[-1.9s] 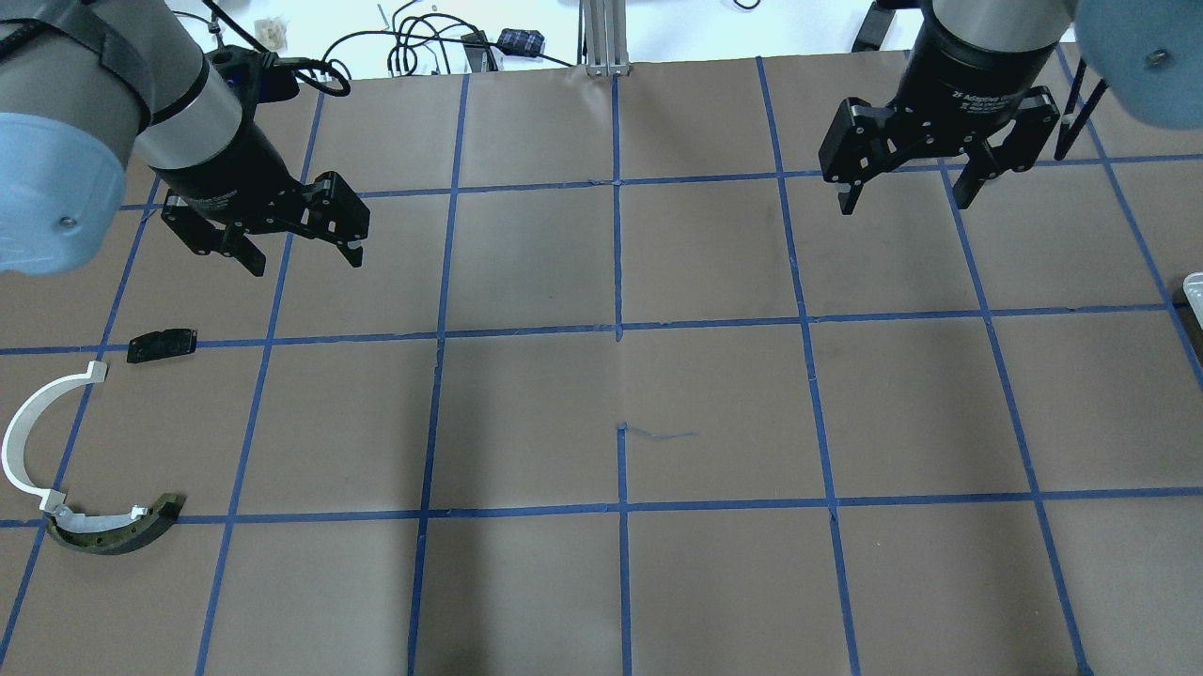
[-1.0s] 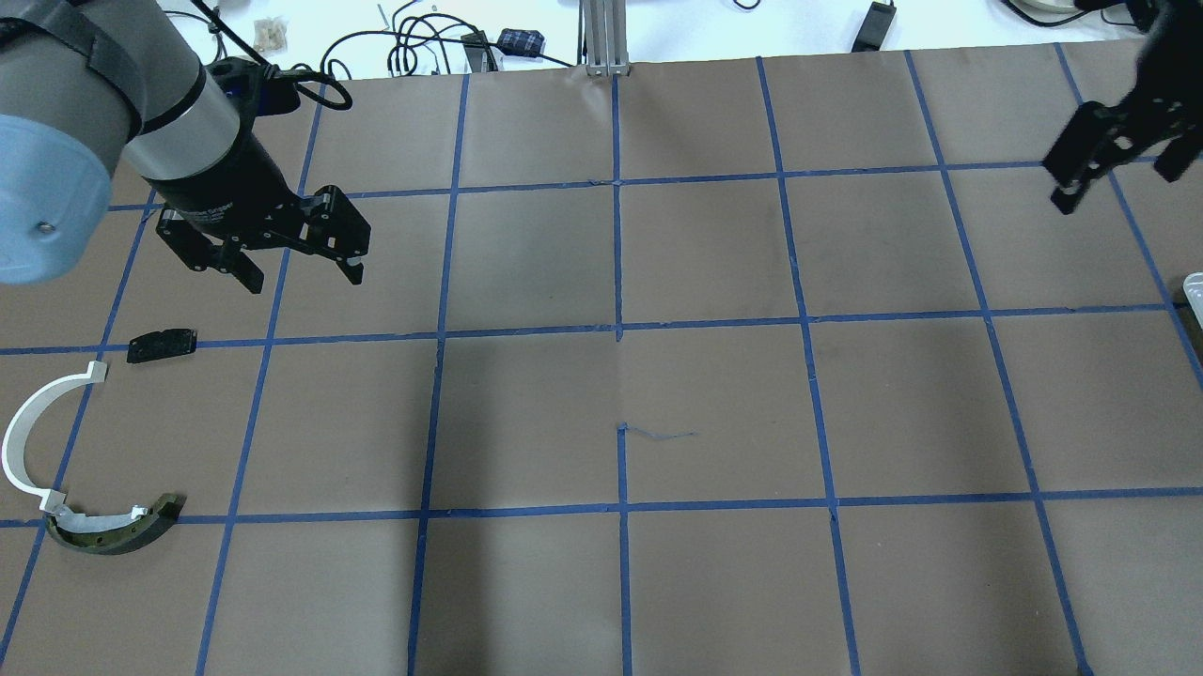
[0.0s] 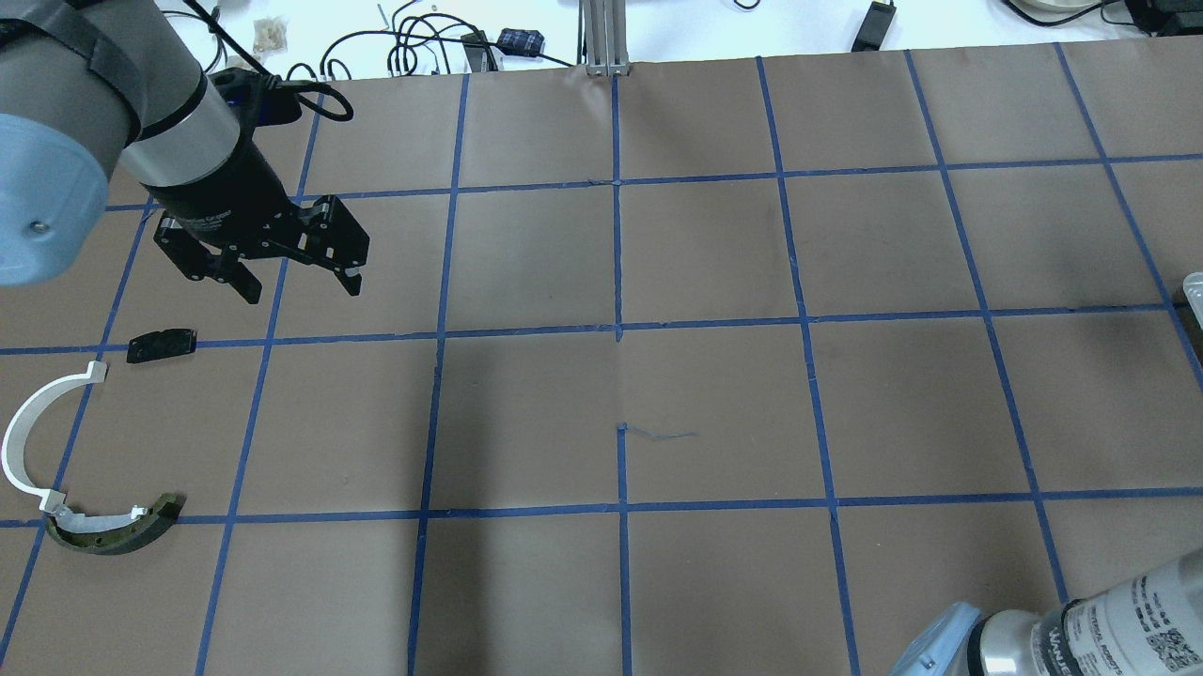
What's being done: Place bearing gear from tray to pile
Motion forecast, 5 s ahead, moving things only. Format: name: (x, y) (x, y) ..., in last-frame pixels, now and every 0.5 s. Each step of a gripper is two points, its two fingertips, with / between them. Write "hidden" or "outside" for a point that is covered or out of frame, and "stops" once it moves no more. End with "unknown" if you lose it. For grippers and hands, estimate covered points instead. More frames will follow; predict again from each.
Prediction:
small black bearing gear: hidden hidden hidden hidden hidden hidden hidden (1016, 265) (835, 297) (655, 328) (543, 347)
robot's right gripper: outside outside outside outside outside outside outside (1014, 253)/(1033, 247) (723, 290)/(742, 290) (568, 354)/(593, 359) (606, 302)/(675, 311)

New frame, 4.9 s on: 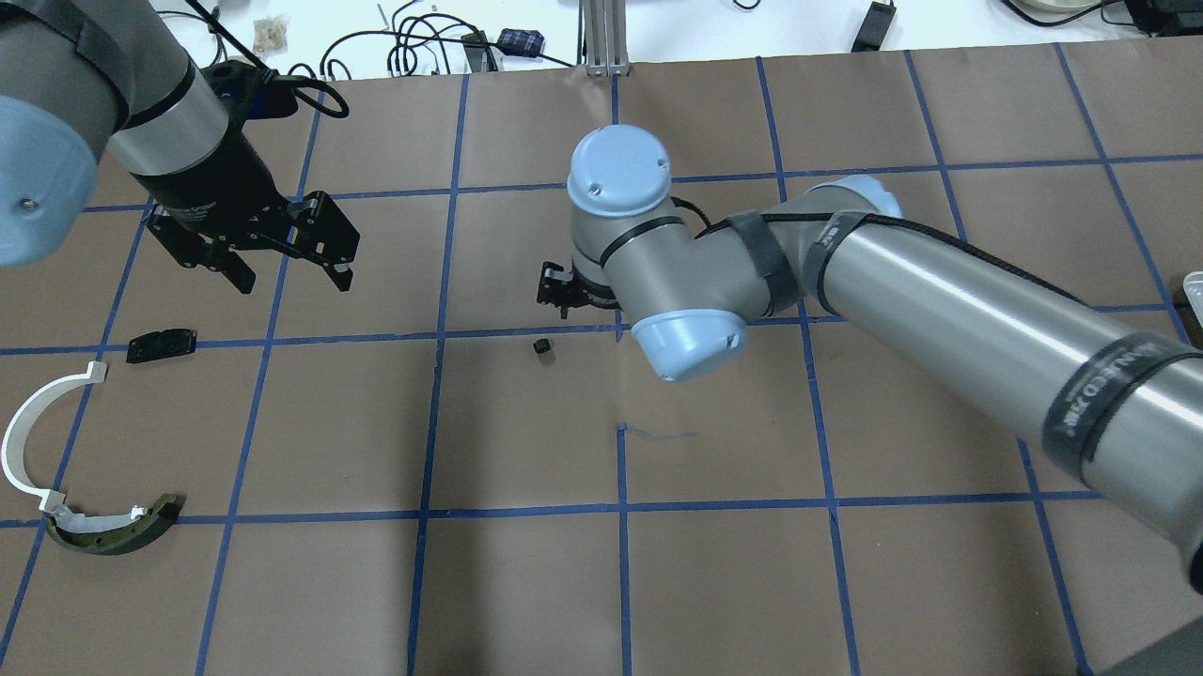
small black bearing gear: (543, 347) (543, 347) (532, 350) (526, 351) (526, 351) (526, 351) (526, 351) (523, 353) (511, 339) (339, 297) (166, 326)
small black bearing gear: hidden hidden hidden hidden hidden hidden hidden hidden hidden (1117, 265) (948, 269)
robot's left gripper: (271, 287)/(357, 285) (336, 275)/(415, 277) (435, 276)/(503, 289) (479, 287)/(535, 313) (490, 311)/(541, 340) (502, 323)/(550, 352) (509, 335)/(554, 364) (526, 350)/(544, 362) (523, 333)/(530, 338) (387, 281)/(395, 284) (175, 315)/(185, 316)
robot's right gripper: (590, 314)/(656, 324) (826, 234)/(904, 233) (1139, 261)/outside outside outside outside outside outside outside outside (966, 262)/(983, 258)

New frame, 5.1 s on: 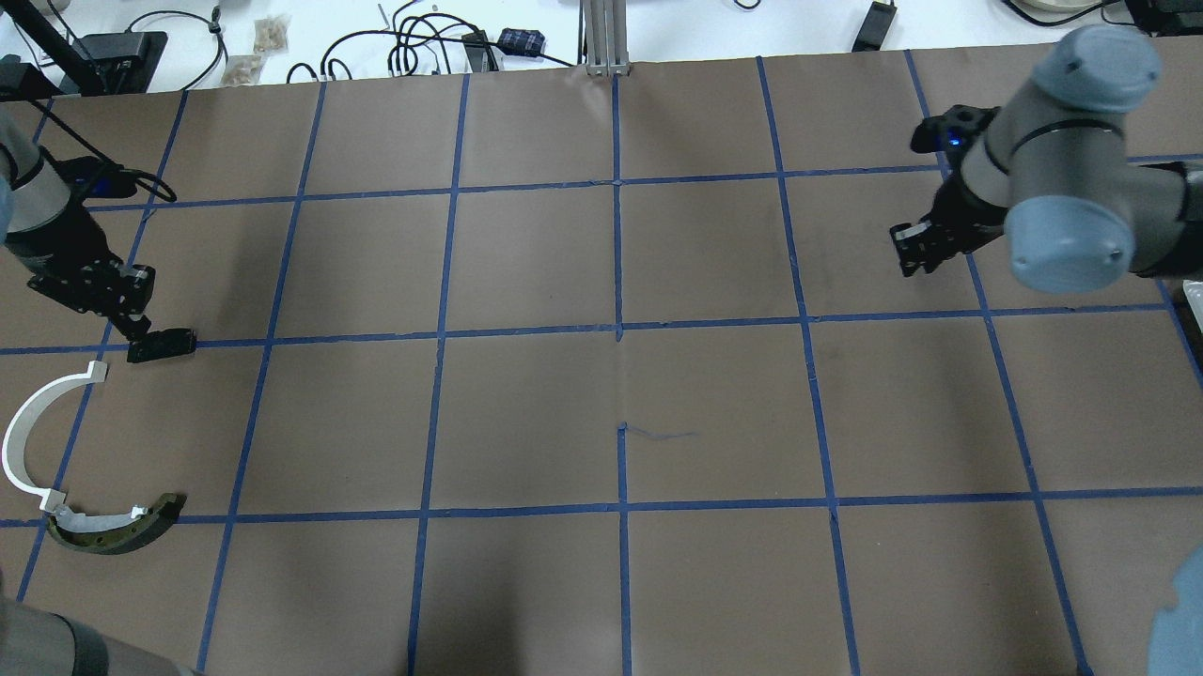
small black bearing gear: (137, 336) (85, 371) (70, 389) hidden hidden hidden hidden hidden hidden (184, 426) (184, 426)
small black bearing gear: (906, 270) (696, 327) (573, 371) stops
robot's left gripper: (155, 326)/(165, 327) (101, 365)/(112, 364) (88, 382)/(100, 382) (62, 384)/(127, 381) (73, 378)/(140, 376) (87, 376)/(133, 376) (67, 371)/(136, 373) (83, 376)/(124, 378) (67, 370)/(133, 373) (127, 322)/(195, 325) (322, 262)/(387, 271)
robot's right gripper: (920, 268)/(937, 265) (695, 330)/(712, 330) (592, 374)/(609, 375) (611, 338)/(652, 336) (774, 217)/(859, 209) (841, 192)/(943, 185) (844, 183)/(946, 177) (845, 172)/(947, 166) (845, 172)/(948, 165) (845, 166)/(947, 160) (847, 183)/(950, 176)

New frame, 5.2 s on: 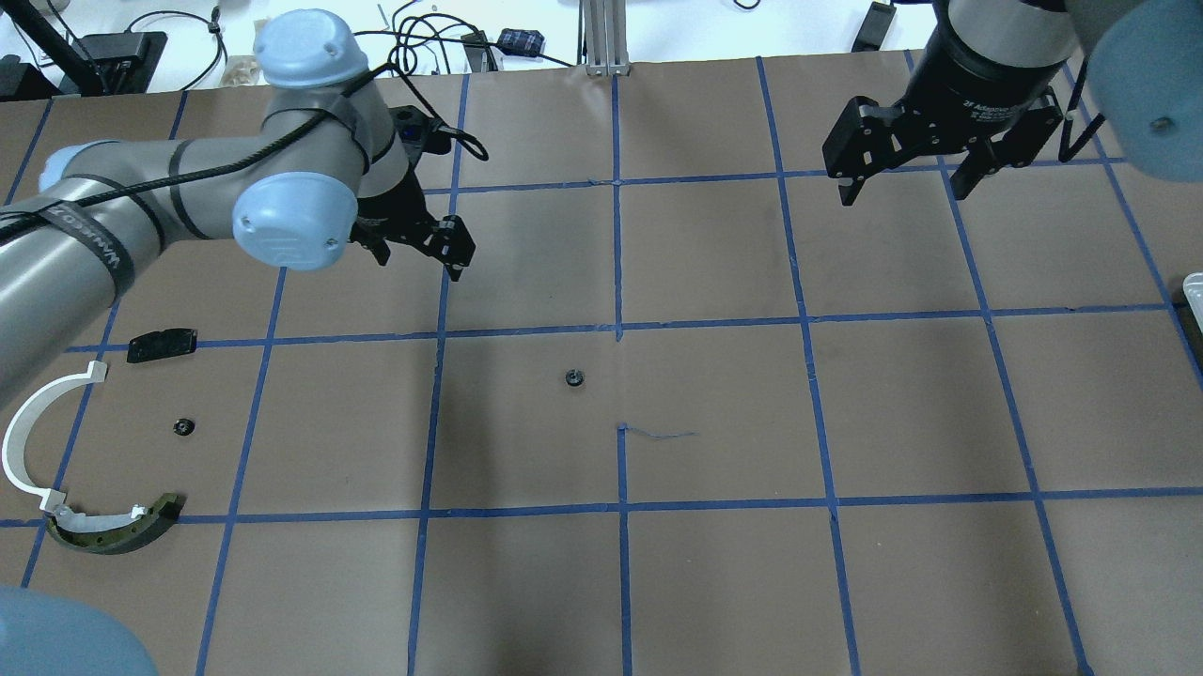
small black bearing gear: (573, 377) (573, 377) (573, 377) (573, 377) (573, 377) (573, 377) (571, 376) (540, 350) (414, 298) (220, 313) (140, 375)
robot's left gripper: (396, 262)/(460, 276) (502, 297)/(562, 315) (533, 331)/(590, 352) (543, 356)/(599, 380) (549, 365)/(596, 386) (559, 369)/(591, 383) (568, 371)/(585, 379) (561, 355)/(575, 362) (417, 281)/(434, 284) (213, 302)/(231, 300) (157, 385)/(173, 381)
robot's right gripper: (851, 198)/(956, 191) (856, 223)/(962, 216) (856, 218)/(963, 210) (851, 195)/(956, 187) (861, 184)/(965, 173) (863, 190)/(967, 179) (862, 192)/(967, 180) (863, 192)/(967, 181) (866, 191)/(971, 180) stops

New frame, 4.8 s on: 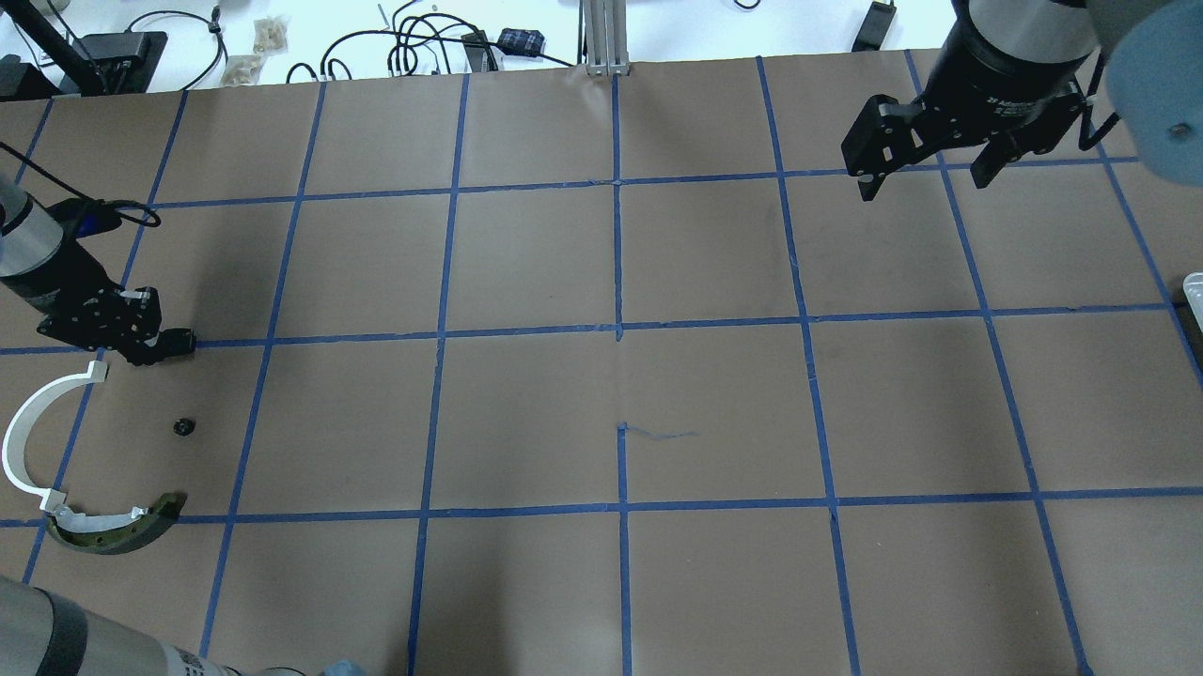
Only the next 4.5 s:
small black bearing gear: (141, 359) (138, 401) (139, 412) (153, 421) stops
robot's left gripper: (163, 356)/(180, 353) (156, 401)/(172, 398) (155, 409)/(171, 406) (147, 409)/(181, 401) (127, 375)/(187, 364) (162, 256)/(232, 250) (249, 217)/(331, 213) (288, 256)/(375, 257) (277, 261)/(365, 262) (259, 263)/(348, 264)

